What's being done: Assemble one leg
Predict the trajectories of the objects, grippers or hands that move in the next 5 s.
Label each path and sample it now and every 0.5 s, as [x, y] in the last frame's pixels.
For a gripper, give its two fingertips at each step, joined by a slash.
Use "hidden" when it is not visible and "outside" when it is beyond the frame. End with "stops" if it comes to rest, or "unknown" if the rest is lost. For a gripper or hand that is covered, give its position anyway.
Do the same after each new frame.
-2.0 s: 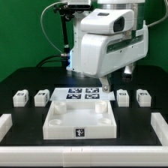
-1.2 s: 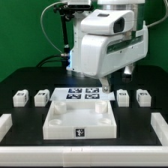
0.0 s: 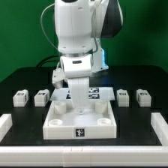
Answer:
white square tabletop: [80, 120] [80, 120] [83, 120] [96, 124] [115, 129] [124, 132] stops
gripper: [80, 112]/[78, 101] [79, 108]/[79, 104] [79, 106]/[79, 105] [89, 108]/[89, 107] [110, 114]/[110, 113] [117, 118]/[117, 117] [117, 121]/[116, 115] [118, 124]/[115, 112] [118, 120]/[116, 108] [132, 96]/[141, 87] [136, 94]/[158, 89]

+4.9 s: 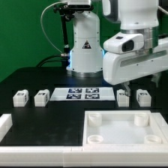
white table leg with tags: [144, 98] [144, 98] [144, 98] [144, 98] [144, 98] [145, 98] [146, 96] [144, 81] [141, 74] [138, 75] [137, 80]
gripper: [132, 95]/[151, 89] [138, 94]/[161, 90] [139, 94]/[161, 91] [141, 97]/[163, 95] [137, 98]/[158, 96] [141, 98]/[155, 97] [143, 98]/[153, 97] [137, 71]/[148, 70] [135, 80]/[146, 78] [132, 70]/[145, 68] [125, 70]/[139, 69]

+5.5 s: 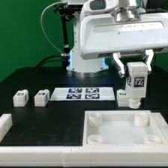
white table leg with tags: [136, 84] [136, 94] [156, 109] [156, 116] [154, 121] [155, 124] stops
gripper: [128, 75]/[143, 74] [128, 90]/[144, 87] [147, 102]/[161, 98] [147, 109]/[161, 106] [145, 113]/[160, 109] [145, 116]/[160, 113] [137, 118]/[166, 112] [135, 114]/[166, 107] [138, 113]/outside [138, 113]/outside [136, 114]/[166, 105]

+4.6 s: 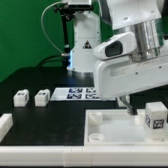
gripper: [138, 113]/outside [139, 111]/outside [142, 119]/outside [145, 115]/outside [139, 120]/outside [147, 116]/[163, 113] [146, 113]/[160, 117] [149, 112]/[155, 118] [143, 113]/outside [139, 118]/outside [149, 117]/outside

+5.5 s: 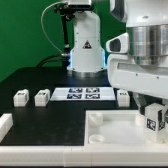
gripper: [147, 115]/[159, 120] [147, 114]/[155, 119] [141, 115]/outside [136, 118]/outside [145, 117]/[161, 117] [148, 114]/[157, 119] [153, 113]/[156, 120] [146, 114]/outside [138, 120]/outside [148, 120]/[163, 122] [153, 118]/[157, 124]

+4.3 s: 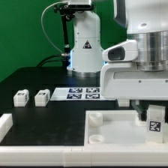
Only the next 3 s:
gripper: [146, 120]/[166, 121] [149, 118]/[158, 123] [155, 118]/[157, 124] [146, 116]/outside [140, 121]/outside [150, 120]/outside [150, 119]/[163, 124]

